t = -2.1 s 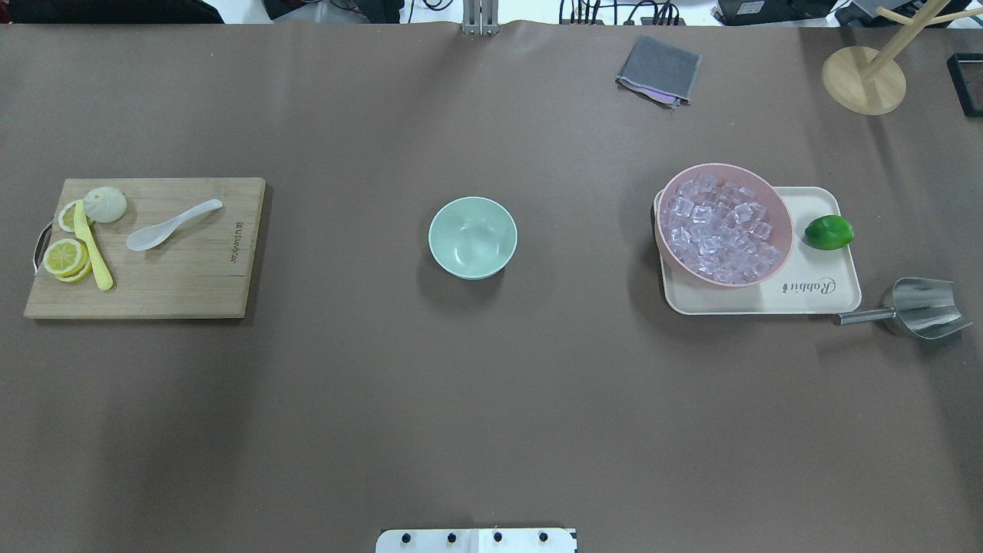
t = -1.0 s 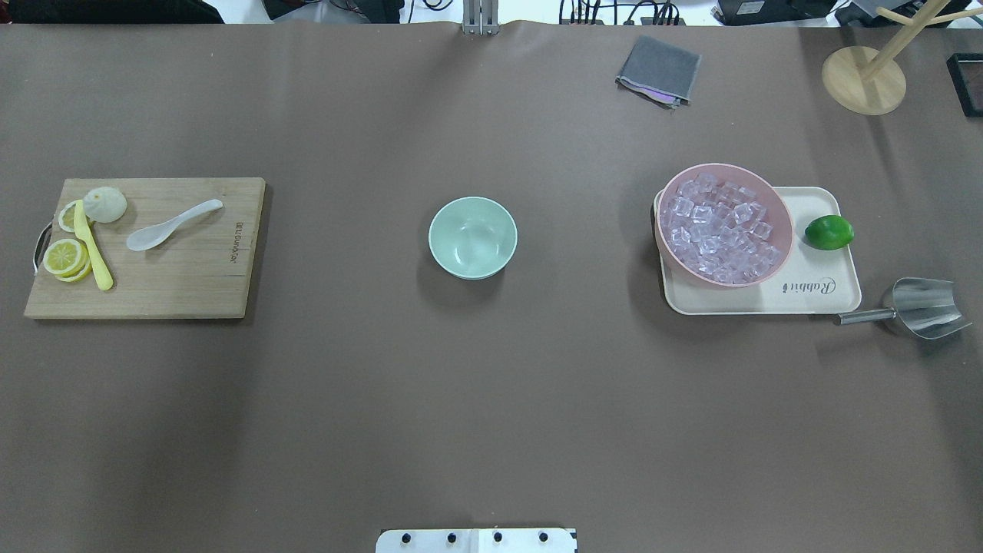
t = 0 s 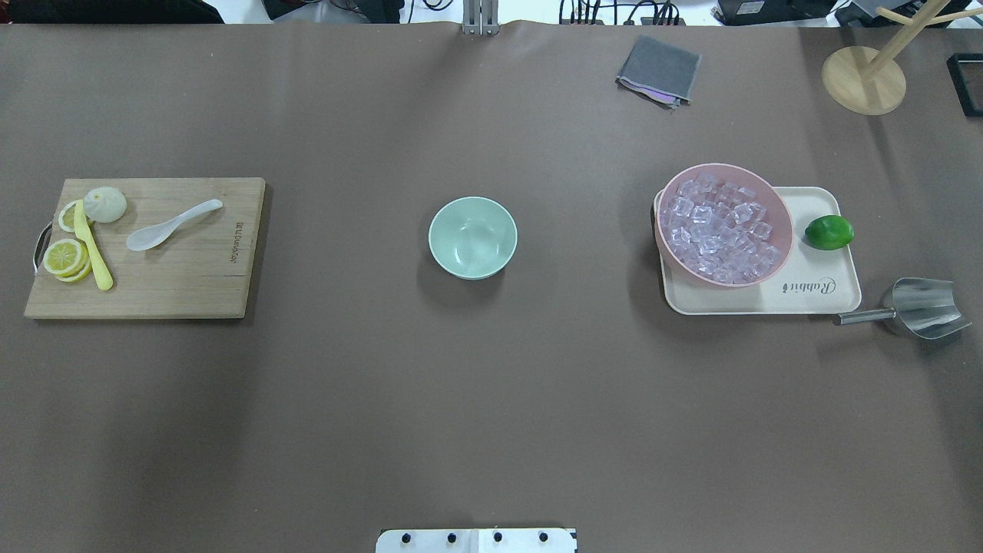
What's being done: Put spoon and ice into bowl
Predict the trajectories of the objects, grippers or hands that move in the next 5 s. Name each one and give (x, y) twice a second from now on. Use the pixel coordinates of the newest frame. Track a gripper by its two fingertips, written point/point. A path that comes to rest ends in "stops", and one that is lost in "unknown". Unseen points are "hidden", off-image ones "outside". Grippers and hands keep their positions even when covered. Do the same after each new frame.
robot's left gripper: outside outside outside outside (9, 205)/(53, 238) (113, 204)/(145, 238) (174, 214)/(197, 241) (183, 216)/(202, 239) (180, 213)/(198, 236) (181, 213)/(195, 233) (187, 220)/(192, 227)
robot's right gripper: outside outside outside outside outside (970, 222)/outside (934, 219)/(979, 205) stops

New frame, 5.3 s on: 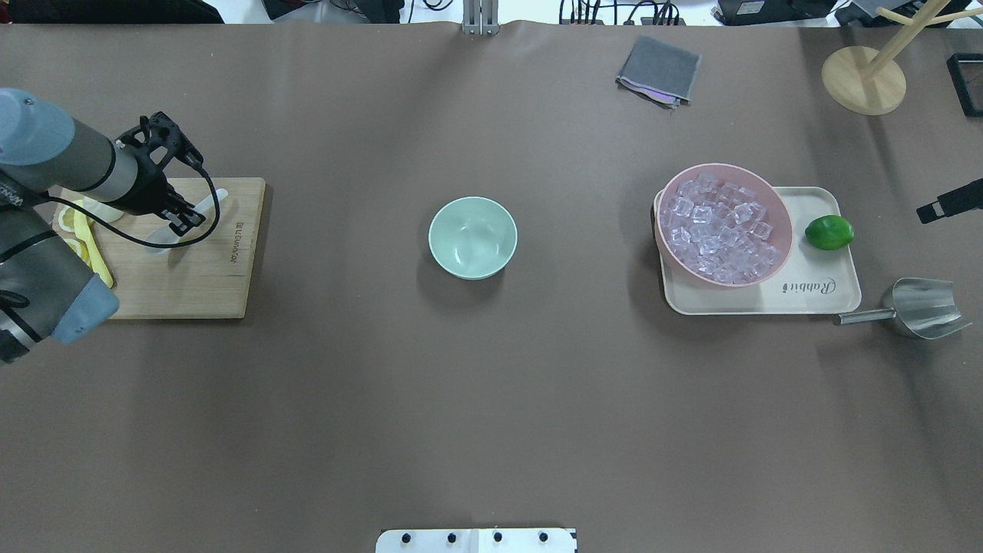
white ceramic spoon: (184, 223) (241, 220) (325, 229) (412, 243) (458, 248) (471, 241) stops
robot's left gripper: (198, 213)/(203, 220) (250, 205)/(257, 209) (335, 217)/(343, 219) (420, 224)/(429, 225) (466, 237)/(476, 238) (472, 225)/(482, 226) (475, 222)/(485, 223) (456, 214)/(504, 220) (449, 211)/(500, 217) (445, 211)/(496, 218) (441, 212)/(492, 219)
robot's right gripper: (922, 216)/(967, 203) (884, 208)/(930, 198) (821, 201)/(871, 193) (774, 201)/(825, 195) (746, 204)/(797, 197) (723, 208)/(774, 203) (716, 214)/(768, 209) (702, 230)/(753, 225) (693, 232)/(733, 230) stops

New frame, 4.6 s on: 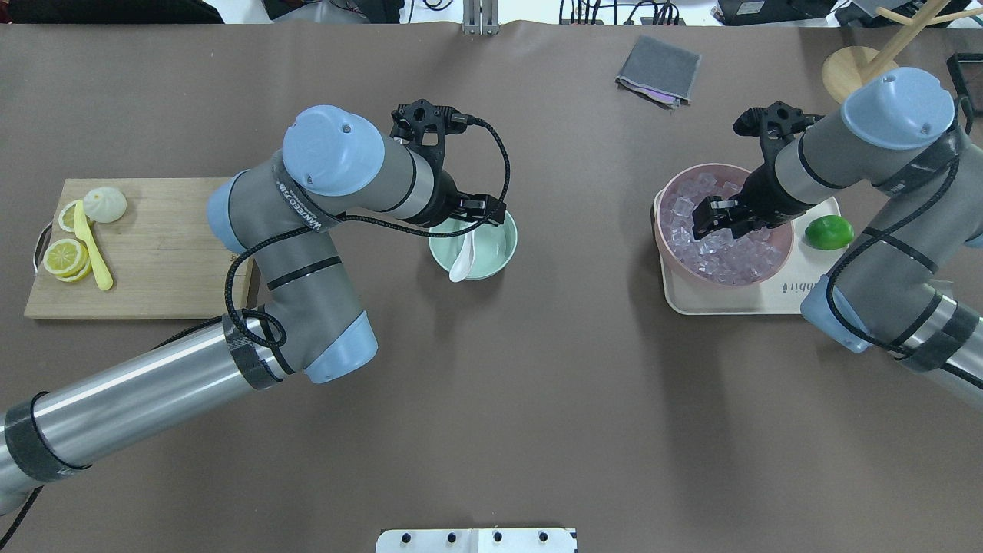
clear ice cube: (708, 246) (708, 246) (708, 246) (708, 246) (708, 246) (708, 244) (692, 228) (626, 209) (526, 217) (470, 220) (473, 217)
robot's left gripper: (445, 211)/(495, 218) (440, 213)/(491, 219) (434, 214)/(484, 220) (432, 212)/(483, 218) (430, 208)/(481, 213) (429, 204)/(479, 210) (413, 188)/(464, 192) (305, 161)/(353, 167) (206, 149)/(251, 159) (193, 147)/(239, 157) (191, 135)/(239, 146)
robot's right gripper: (696, 234)/(732, 233) (698, 237)/(728, 236) (696, 240)/(724, 239) (698, 243)/(722, 242) (701, 245)/(719, 245) (700, 246)/(715, 246) (699, 224)/(714, 224) (616, 204)/(632, 207) (483, 214)/(500, 220) (461, 216)/(477, 222) (467, 213)/(484, 219)

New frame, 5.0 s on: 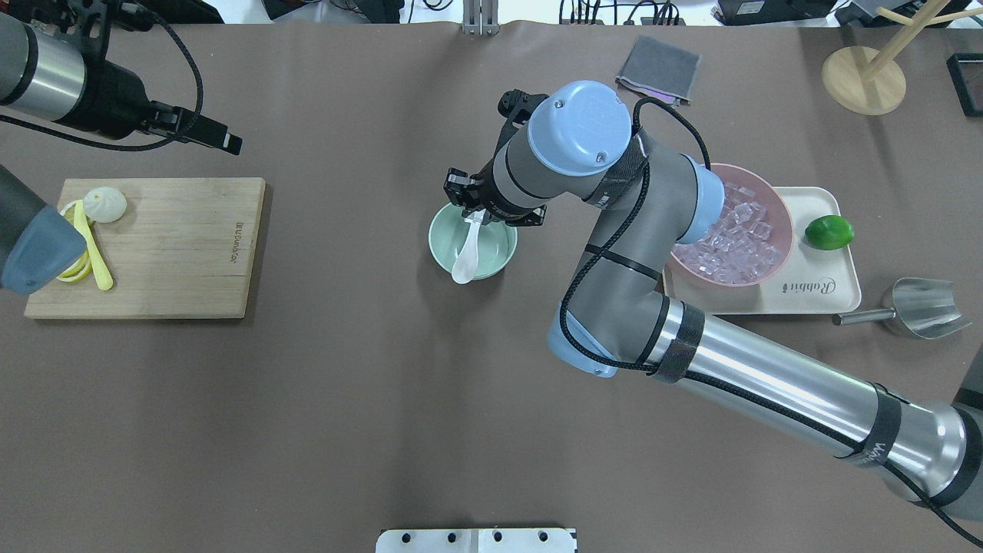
white ceramic spoon: (468, 244) (468, 244) (468, 244) (473, 234) (479, 220) stops
clear ice cube: (473, 217) (475, 231) (470, 247) stops
robot's left gripper: (191, 135)/(239, 146) (191, 122)/(241, 134) (191, 120)/(241, 132) (190, 119)/(240, 130) (191, 119)/(241, 130) (179, 117)/(231, 127) (101, 129)/(156, 141) outside/(22, 181) outside outside outside
robot's right gripper: (467, 213)/(484, 219) (466, 229)/(483, 235) (460, 246)/(476, 252) (460, 247)/(479, 254) (451, 241)/(488, 256) (534, 210)/(573, 227) (733, 163)/(782, 177) (925, 171)/(979, 167) outside outside outside

